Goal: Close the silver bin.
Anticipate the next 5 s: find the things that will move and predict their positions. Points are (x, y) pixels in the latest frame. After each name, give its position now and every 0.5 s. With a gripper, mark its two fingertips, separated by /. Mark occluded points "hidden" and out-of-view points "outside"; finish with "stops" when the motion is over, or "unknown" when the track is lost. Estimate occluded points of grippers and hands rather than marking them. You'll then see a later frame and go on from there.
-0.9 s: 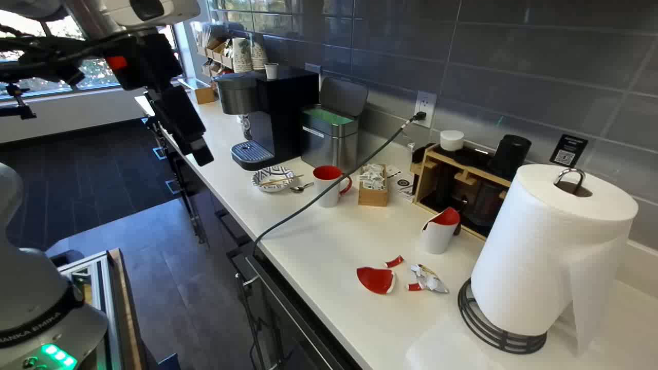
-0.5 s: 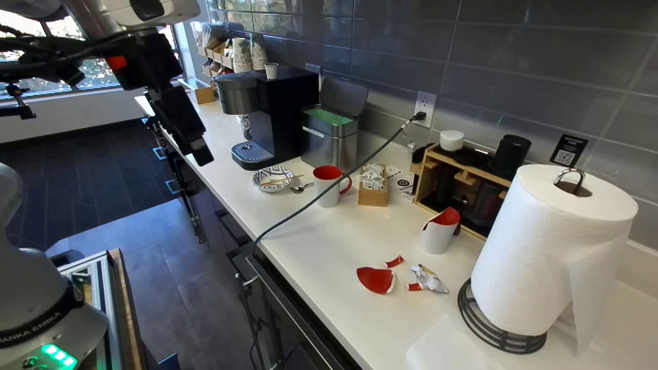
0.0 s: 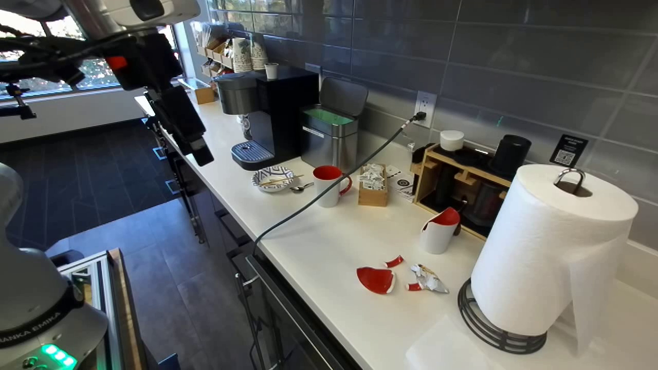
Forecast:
gripper: (207, 162)/(191, 154) (229, 140)/(211, 136) (291, 93)/(265, 91) (318, 88)/(284, 87) (322, 84)/(288, 82) (326, 80)/(291, 79) (353, 89)/(318, 92) (371, 90)/(339, 94) (373, 93)/(341, 97) (367, 94)/(339, 97) (366, 97)/(340, 101)

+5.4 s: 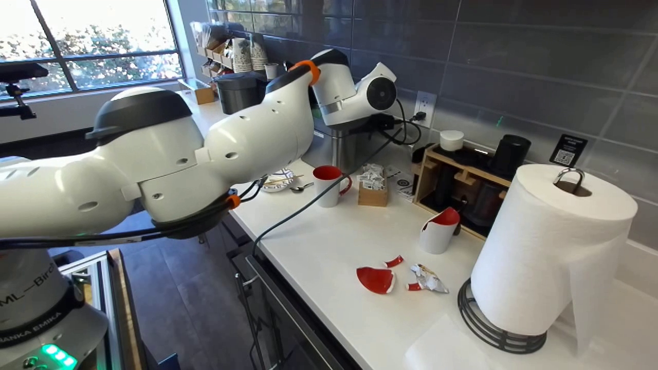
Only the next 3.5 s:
gripper: (369, 97)/(343, 100) (369, 99)/(344, 102) (365, 101)/(340, 103) (358, 102)/(333, 103) (352, 109)/(328, 106) (359, 96)/(332, 90) (347, 97)/(317, 87) (324, 106)/(293, 93)

